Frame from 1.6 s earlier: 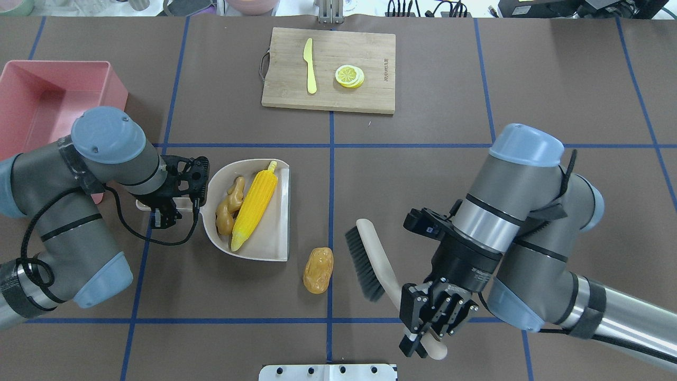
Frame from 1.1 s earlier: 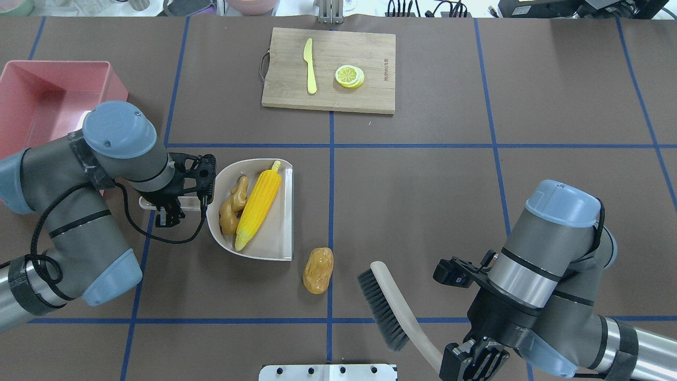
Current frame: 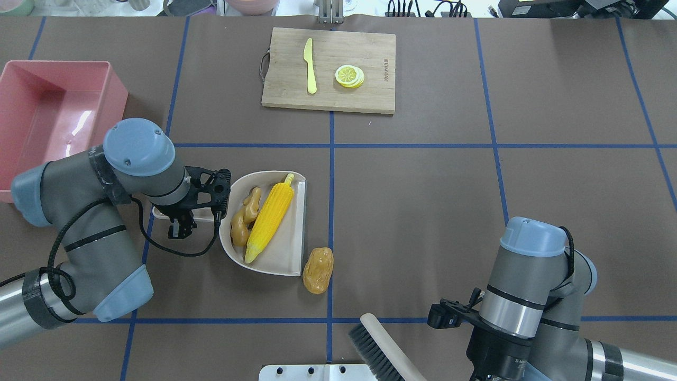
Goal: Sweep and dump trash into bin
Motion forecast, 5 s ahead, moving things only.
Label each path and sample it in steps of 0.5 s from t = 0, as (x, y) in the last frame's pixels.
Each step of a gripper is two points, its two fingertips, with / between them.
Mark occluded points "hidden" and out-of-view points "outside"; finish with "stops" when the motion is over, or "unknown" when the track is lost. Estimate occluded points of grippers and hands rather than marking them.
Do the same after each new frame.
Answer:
brown potato: (318, 270) (318, 270) (318, 270) (318, 270) (318, 270) (318, 270) (318, 270) (318, 268) (320, 256) (320, 240) (320, 228)
white brush with black bristles: (397, 370) (389, 370) (383, 369) (380, 367) (378, 366) (370, 361) (362, 353) (356, 342) (353, 325) (355, 304) (361, 282)
robot's right gripper: outside outside outside outside outside outside outside outside outside (378, 378)/(388, 377) (370, 361)/(380, 360)

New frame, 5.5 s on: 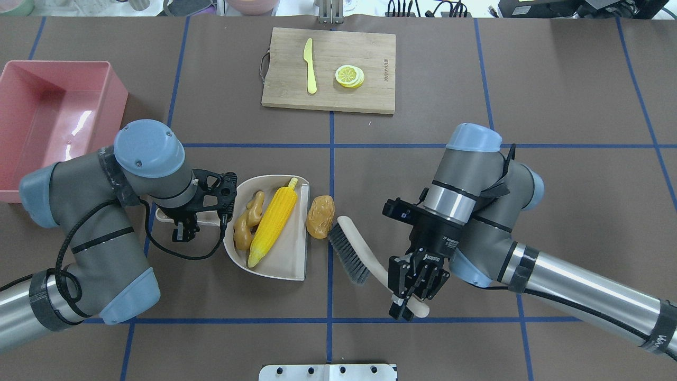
brown potato: (320, 217) (320, 217) (320, 217) (320, 217) (320, 217) (320, 217) (320, 217) (318, 215) (315, 214) (312, 212) (306, 208)
white brush with black bristles: (367, 261) (381, 248) (394, 235) (398, 253) (380, 272) (365, 276) (356, 265) (343, 243) (337, 234) (333, 230) (324, 224)
robot's right gripper: (391, 323)/(401, 323) (421, 280)/(430, 282) (407, 277)/(418, 281) (391, 323)/(401, 325) (373, 352)/(381, 353) (356, 344)/(365, 345) (341, 324)/(349, 325) (331, 306)/(340, 307) (320, 296)/(329, 298) (308, 292)/(317, 293) (293, 287)/(302, 288)

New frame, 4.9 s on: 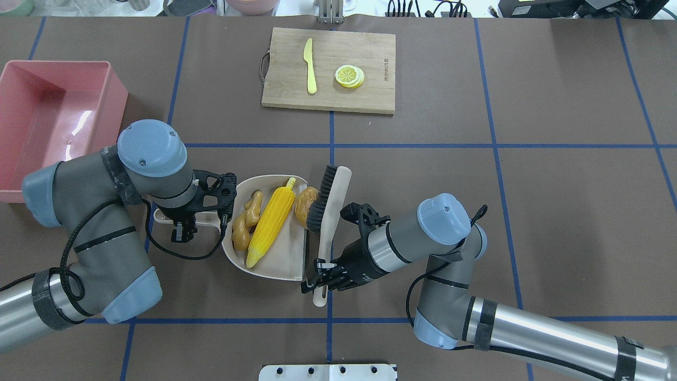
brown potato: (307, 208) (298, 204) (295, 202) (303, 199) (311, 193) (311, 192) (311, 192) (310, 192) (308, 196) (306, 205) (301, 217)
white brush with black bristles: (327, 225) (309, 216) (303, 213) (318, 195) (351, 172) (364, 164) (353, 157) (340, 162) (335, 181) (331, 198) (329, 211)
robot's right gripper: (295, 287)/(305, 289) (278, 280)/(288, 282) (270, 278)/(280, 280) (302, 253)/(312, 255) (359, 230)/(367, 231) (387, 220)/(394, 219) (381, 212)/(387, 209) (369, 218)/(375, 215) (366, 236)/(372, 234) (360, 252)/(367, 249) (350, 269)/(359, 267)

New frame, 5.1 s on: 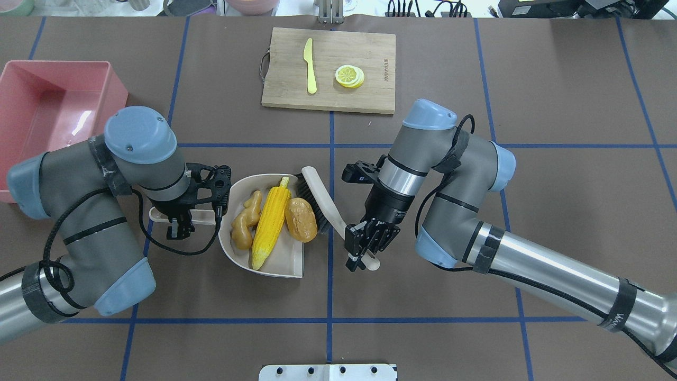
white dustpan: (253, 224) (256, 219) (257, 212) (260, 206) (265, 200) (271, 193) (280, 185) (292, 175) (303, 147) (283, 111) (234, 78)
yellow corn cob: (271, 222) (273, 217) (273, 209) (274, 202) (278, 196) (284, 190) (295, 178) (306, 165) (314, 133) (291, 92) (240, 54)
tan ginger root: (244, 221) (248, 216) (248, 208) (250, 201) (255, 193) (262, 186) (270, 177) (278, 168) (286, 144) (265, 110) (215, 76)
brown potato: (300, 219) (298, 222) (290, 229) (284, 231) (280, 230) (285, 225) (294, 216) (304, 207) (316, 182) (298, 144) (251, 105)
white brush with black bristles: (329, 213) (324, 224) (316, 232) (309, 234) (307, 223) (317, 196) (349, 156) (388, 123) (456, 111) (531, 121) (594, 143)
robot's left gripper: (194, 219)/(192, 233) (198, 214)/(195, 228) (200, 207)/(197, 221) (202, 200)/(200, 214) (208, 196)/(206, 210) (215, 191)/(214, 205) (222, 185)/(221, 199) (234, 179)/(234, 193) (249, 168)/(251, 183) (234, 132)/(238, 146) (188, 98)/(193, 112)
robot's right gripper: (349, 271)/(358, 269) (336, 287)/(346, 286) (322, 302)/(333, 300) (304, 302)/(317, 302) (297, 293)/(310, 293) (310, 258)/(323, 260) (350, 214)/(362, 216) (408, 165)/(420, 169) (475, 157)/(485, 160) (549, 179)/(559, 179) (648, 199)/(659, 196)

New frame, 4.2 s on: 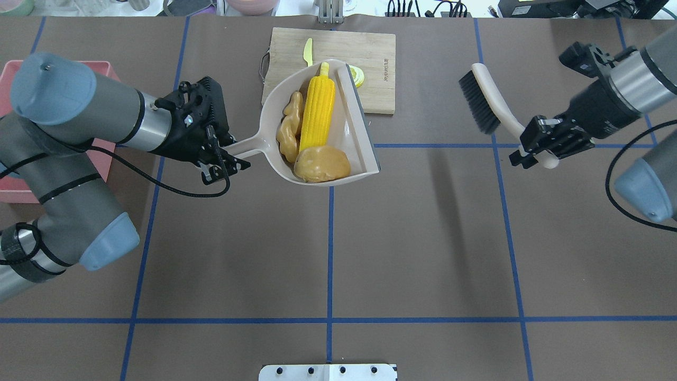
white dustpan: (308, 128) (259, 95) (210, 62) (144, 38) (52, 62) (11, 101) (8, 122) (4, 144) (2, 161) (2, 168) (3, 171)
yellow corn cob: (317, 111) (266, 74) (215, 36) (147, 10) (51, 39) (8, 88) (6, 117) (4, 145) (2, 164) hidden hidden
tan ginger root: (290, 127) (240, 93) (191, 60) (124, 37) (60, 42) hidden hidden hidden hidden hidden hidden
brown potato: (322, 164) (275, 125) (228, 86) (164, 58) (70, 84) (25, 120) hidden hidden hidden (0, 171) (0, 174)
white brush with black bristles: (499, 110) (562, 132) (624, 153) (672, 162) (669, 152) (655, 165) (641, 173) (626, 182) (617, 188) stops
robot's left gripper: (247, 156)/(250, 171) (217, 112)/(222, 126) (153, 89)/(159, 103) (84, 83)/(92, 96) (1, 121)/(10, 133) outside outside outside outside outside outside
robot's right gripper: (509, 162)/(519, 165) (594, 188)/(604, 187) outside outside outside (650, 213)/(661, 214) (626, 220)/(638, 221) (624, 223)/(636, 224) (616, 222)/(655, 225) (623, 214)/(662, 216) (652, 168)/outside

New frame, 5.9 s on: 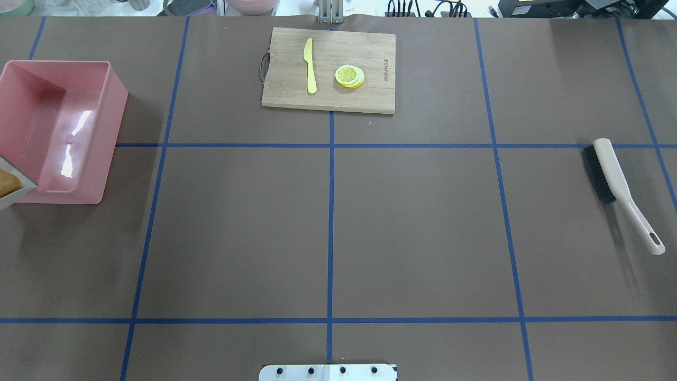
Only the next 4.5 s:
white dustpan: (2, 183) (2, 184) (3, 178) (4, 175) (4, 174) (2, 178) hidden hidden hidden (8, 40)
yellow corn cob: hidden hidden hidden hidden (39, 139) (61, 124) (70, 120) stops
tan ginger root: hidden hidden hidden hidden (10, 126) (36, 147) (36, 144) (30, 142) stops
brown potato: (1, 183) (1, 184) (3, 177) (6, 168) (8, 162) (4, 169) (12, 170) (47, 148) stops

